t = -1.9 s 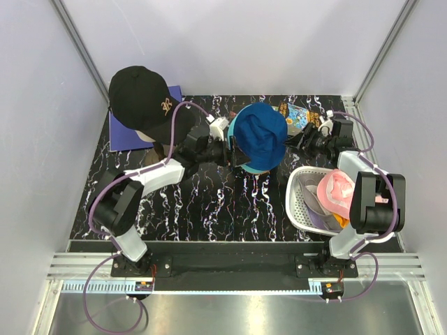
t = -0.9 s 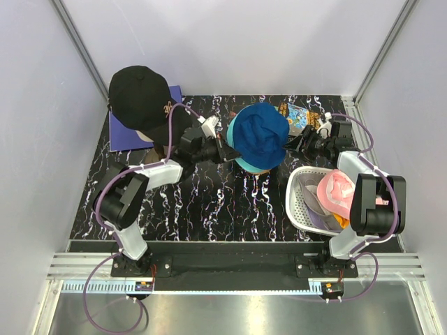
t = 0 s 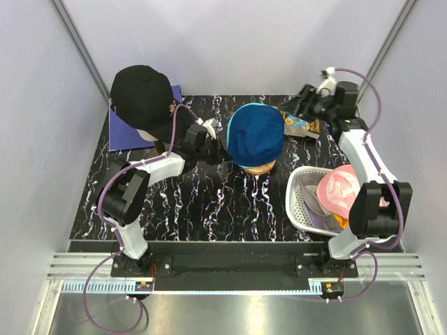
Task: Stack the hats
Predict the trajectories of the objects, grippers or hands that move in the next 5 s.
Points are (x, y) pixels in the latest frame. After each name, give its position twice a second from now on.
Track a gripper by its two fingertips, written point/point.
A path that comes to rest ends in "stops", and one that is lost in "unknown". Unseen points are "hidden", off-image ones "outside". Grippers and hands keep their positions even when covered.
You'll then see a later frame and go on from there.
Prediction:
pink bucket hat: (351, 195) (351, 195) (351, 195) (350, 196) (349, 198) (338, 107) (286, 63) (248, 63) (253, 100) (256, 125) (256, 131)
robot's left gripper: (231, 159)/(231, 159) (225, 159)/(231, 158) (215, 162)/(233, 164) (214, 163)/(234, 173) (210, 158)/(231, 168) (213, 146)/(235, 157) (210, 145)/(232, 155) (204, 144)/(227, 152) (216, 141)/(238, 147) (219, 142)/(240, 146) (228, 151)/(245, 152)
robot's right gripper: (279, 107)/(288, 111) (257, 111)/(268, 114) (263, 98)/(277, 101) (321, 138)/(339, 149) (330, 174)/(337, 178) (354, 101)/(354, 101) (288, 39)/(288, 39) (249, 70)/(249, 70) (265, 111)/(265, 111) (279, 143)/(279, 143) (271, 151)/(271, 151)

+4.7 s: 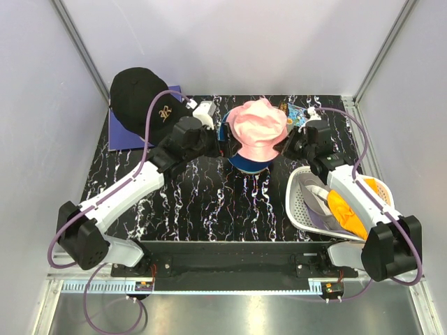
pink bucket hat: (257, 130) (256, 133) (254, 133) (256, 134) (254, 135) (252, 137) stops
robot's left gripper: (220, 143)/(241, 145) (235, 157)/(250, 156) (234, 156)/(247, 154) (241, 154)/(244, 153) (234, 156)/(234, 156) (226, 149)/(226, 149) (226, 145)/(226, 145) stops
robot's right gripper: (275, 147)/(275, 147) (266, 154)/(267, 154) (284, 153)/(298, 157) (297, 142)/(311, 147) (290, 119)/(302, 125) (281, 115)/(289, 120) (281, 115)/(288, 118) (278, 120)/(284, 122) (275, 124)/(280, 126) (277, 128)/(277, 128) (284, 132)/(284, 132)

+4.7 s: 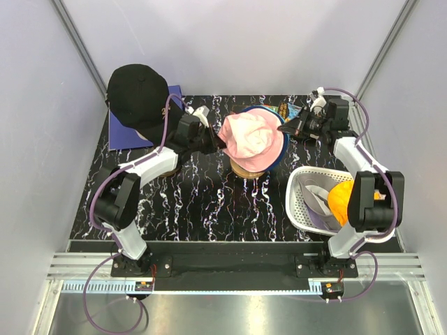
dark blue bucket hat: (260, 137) (259, 139) (259, 141) (258, 143) (261, 144) (263, 144) (260, 144) (256, 145) stops
teal bucket hat: (259, 139) (259, 141) (259, 143) (258, 145) (260, 145) (261, 145) (259, 146) (255, 148) stops
pink bucket hat: (251, 140) (254, 139) (257, 139) (260, 138) (262, 140) (263, 142) (261, 142) (256, 143) stops
robot's left gripper: (225, 145)/(225, 145) (230, 143)/(230, 143) (235, 144)/(235, 144) (235, 140)/(241, 139) (225, 141)/(240, 140) (216, 155)/(231, 152) (237, 161)/(247, 160) (230, 171)/(241, 167) (229, 165)/(238, 162) (227, 158)/(233, 156) (230, 155)/(230, 155)
robot's right gripper: (280, 128)/(280, 128) (286, 133)/(286, 133) (287, 134)/(287, 134) (284, 143)/(284, 143) (285, 154)/(296, 156) (302, 135)/(313, 138) (281, 143)/(291, 147) (275, 155)/(285, 159) (274, 156)/(284, 159) (274, 158)/(284, 162) (282, 157)/(294, 162)

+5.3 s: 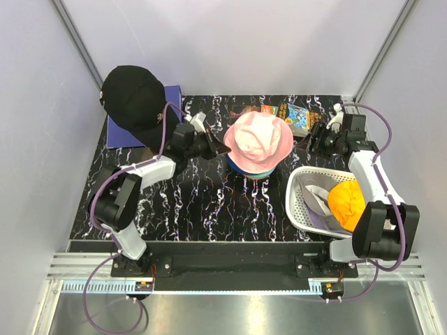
grey bucket hat: (328, 202) (328, 202) (328, 202) (328, 202) (328, 202) (328, 202) (328, 202) (326, 202) (324, 200) (322, 199) (312, 189)
orange bucket hat: (355, 207) (355, 207) (355, 207) (355, 207) (355, 207) (355, 207) (355, 207) (353, 205) (349, 204) (346, 202) (339, 198)
lavender bucket hat: (331, 211) (331, 211) (331, 211) (331, 211) (331, 211) (331, 211) (331, 211) (329, 210) (325, 207) (321, 204) (314, 200)
white perforated basket: (340, 204) (340, 204) (340, 204) (340, 204) (340, 204) (340, 204) (340, 204) (338, 203) (335, 201) (332, 199) (330, 198)
robot's left gripper: (230, 149)/(230, 149) (230, 147)/(230, 147) (230, 148)/(230, 148) (229, 150)/(229, 150) (230, 149)/(230, 149) (215, 146)/(232, 143) (207, 147)/(226, 147) (206, 150)/(225, 150) stops
robot's right gripper: (297, 147)/(308, 151) (290, 132)/(297, 135) (287, 131)/(290, 132) (289, 134)/(289, 134) (288, 140)/(288, 140) (306, 133)/(318, 141) (333, 183)/(346, 194) (303, 183)/(318, 190) (300, 190)/(314, 194) (304, 179)/(304, 179) (312, 167)/(312, 167)

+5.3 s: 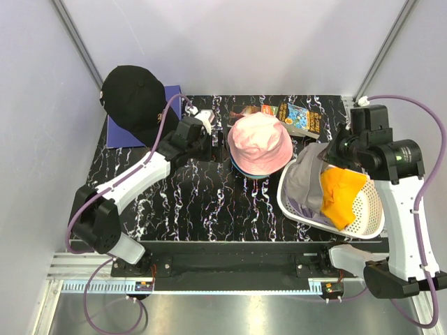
grey bucket hat: (308, 179) (284, 123) (255, 70) (258, 100) (262, 129) (264, 138) (262, 138) (261, 138) (260, 138) stops
robot's left gripper: (208, 153)/(228, 155) (208, 156)/(229, 157) (197, 152)/(219, 153) (191, 153)/(214, 153) (196, 148)/(219, 148) (209, 141)/(230, 141) (224, 121)/(239, 121) (238, 117)/(242, 116) (236, 113)/(236, 113) (232, 117)/(232, 117) (234, 122)/(234, 122)
robot's right gripper: (321, 156)/(321, 156) (319, 108)/(319, 108) (257, 46)/(257, 46) (263, 108)/(263, 108) (291, 131)/(291, 131) (294, 147)/(294, 147) (290, 144)/(290, 144) (288, 138)/(288, 138) (289, 139)/(289, 139) (286, 137)/(286, 137) (285, 138)/(285, 138)

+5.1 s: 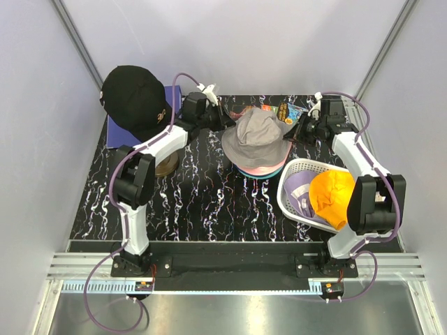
grey bucket hat: (256, 139) (256, 140) (258, 139) (259, 139) (260, 139) (260, 139) (262, 139) (265, 139) (268, 136) stops
orange bucket hat: (335, 198) (335, 198) (335, 198) (335, 198) (335, 198) (335, 198) (335, 198) (335, 198) (335, 198) (333, 189) (332, 184)
robot's left gripper: (234, 123)/(234, 123) (236, 132)/(236, 132) (230, 126)/(242, 125) (217, 121)/(233, 119) (228, 152)/(239, 149) (232, 154)/(239, 152) (237, 155)/(237, 155) (238, 154)/(238, 154) (232, 146)/(244, 142) (221, 135)/(237, 132) (208, 108)/(230, 107)
robot's right gripper: (285, 138)/(285, 138) (285, 143)/(285, 143) (286, 145)/(288, 145) (291, 138)/(305, 144) (291, 141)/(305, 147) (291, 140)/(305, 147) (290, 143)/(304, 149) (292, 151)/(306, 158) (309, 172)/(325, 181) (313, 185)/(313, 185) (337, 113)/(337, 113)

